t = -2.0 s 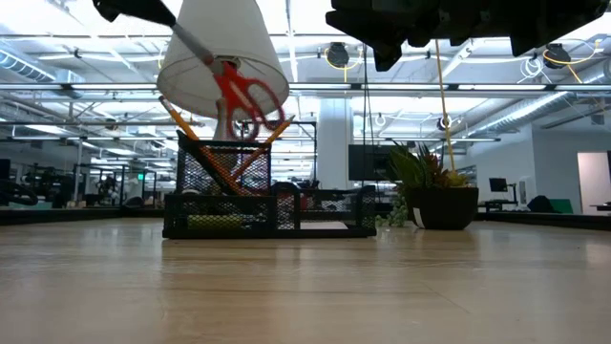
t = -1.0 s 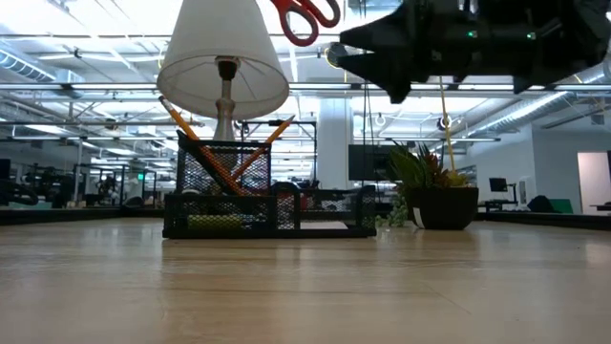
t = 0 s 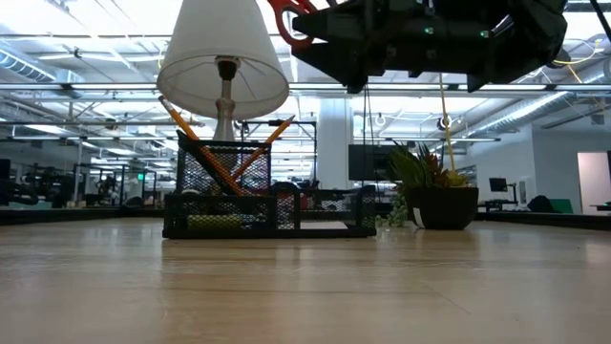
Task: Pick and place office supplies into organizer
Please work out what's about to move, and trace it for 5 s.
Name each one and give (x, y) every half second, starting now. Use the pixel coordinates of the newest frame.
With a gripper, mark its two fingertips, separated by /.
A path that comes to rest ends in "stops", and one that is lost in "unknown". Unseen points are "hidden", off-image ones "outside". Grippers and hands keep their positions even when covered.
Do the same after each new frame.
red-handled scissors: (281, 1) (280, 1) (271, 42) (277, 50) (279, 89) (283, 123) (290, 147) (297, 171) (297, 171) (297, 171) (295, 180)
robot's right gripper: (290, 25)/(290, 48) (290, 31)/(290, 33) (291, 62)/(292, 64) (326, 63)/(327, 65) (331, 66)/(331, 67) (333, 96)/(333, 97) (306, 78)/(306, 83) (346, 103)/(345, 105) (341, 154)/(343, 153) (290, 124)/(293, 123) (286, 190)/(297, 173)

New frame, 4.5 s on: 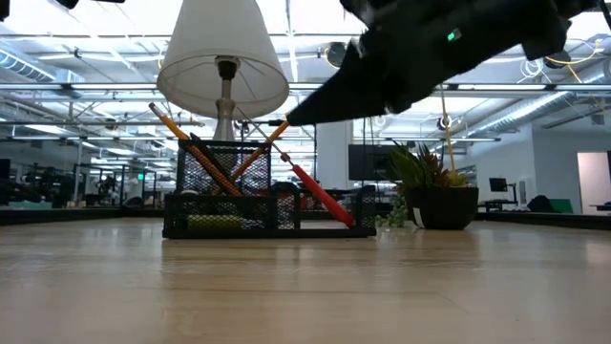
red-handled scissors: (297, 171) (295, 180) (294, 189) (294, 190) (294, 190) (288, 160) (282, 129) (276, 100) (270, 77) (255, 17) (243, 2)
black mesh desk organizer: (262, 197) (262, 196) (263, 196) (263, 196) (263, 196) (268, 197) (273, 197) stops
pale pink sticky notes: (323, 226) (321, 226) (319, 226) (319, 226) (319, 226) (319, 213) (320, 200) (321, 195) (330, 220) (331, 225) (331, 225)
robot's left gripper: outside outside outside outside outside outside outside outside outside (144, 12)/outside outside
robot's right gripper: (290, 124)/(293, 123) (286, 190)/(297, 173) (286, 167)/(300, 146) (319, 210)/(329, 187) (316, 215)/(323, 197) (325, 205)/(326, 201) (330, 150)/(330, 146) (313, 123)/(314, 119) (313, 107)/(314, 103) (279, 16)/(278, 7) outside

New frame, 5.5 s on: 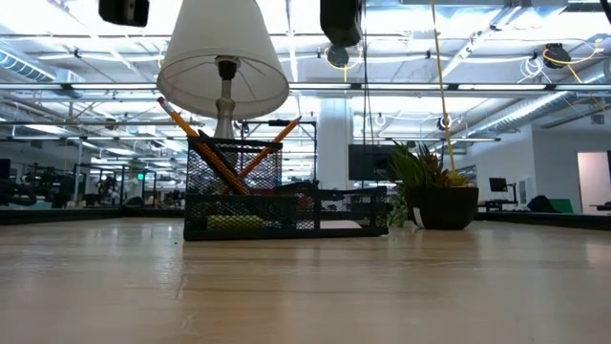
red-handled scissors: hidden hidden hidden (231, 38) (226, 45) (229, 50) (238, 49) (243, 51) (239, 78) (246, 112) (254, 145)
robot's left gripper: outside outside outside (233, 2)/outside (240, 22)/(241, 16) (242, 19)/(243, 11) (244, 27)/(245, 21) (255, 2)/outside (247, 45)/(249, 42) (261, 114)/(264, 113) (254, 109)/(265, 98)
robot's right gripper: outside outside outside (289, 46)/(289, 15) (282, 28)/(284, 3) outside outside (314, 9)/outside (323, 19)/(330, 3) stops

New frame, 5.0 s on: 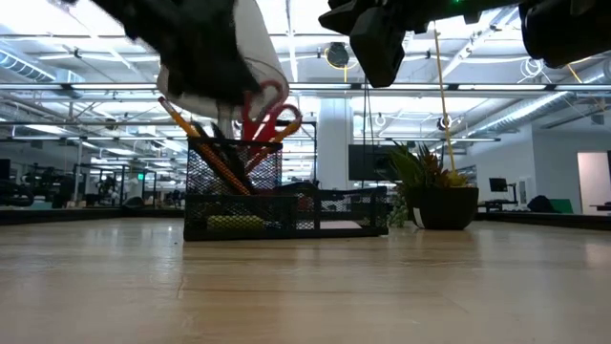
robot's left gripper: (254, 109)/(265, 98) outside outside (97, 9)/outside (106, 8)/outside (114, 19)/outside (131, 58)/(105, 34) (131, 92)/(108, 74) (127, 81)/(95, 62) (128, 86)/(97, 68) (128, 86)/(97, 68)
robot's right gripper: (323, 20)/(331, 4) (324, 20)/(334, 9) outside (372, 6)/(359, 30) outside (478, 39)/(463, 52) (482, 44)/(466, 56) (490, 66)/(474, 75) (494, 89)/(477, 98) stops

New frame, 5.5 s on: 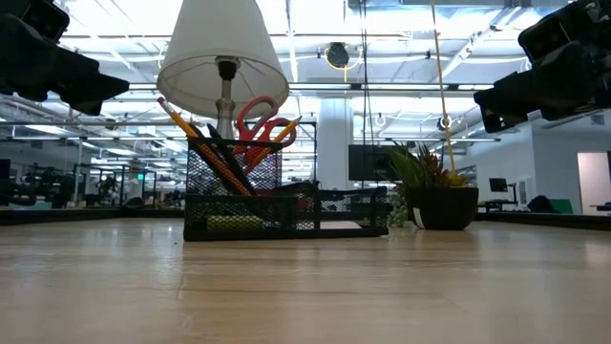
robot's left gripper: (128, 86)/(97, 68) (137, 81)/(113, 62) (141, 75)/(149, 57) (134, 64)/(141, 39) (134, 64)/(141, 39) (134, 63)/(141, 39) (134, 63)/(141, 39) (134, 63)/(141, 39) (128, 65)/(139, 48) (140, 56)/(113, 36) (141, 59)/(115, 38)

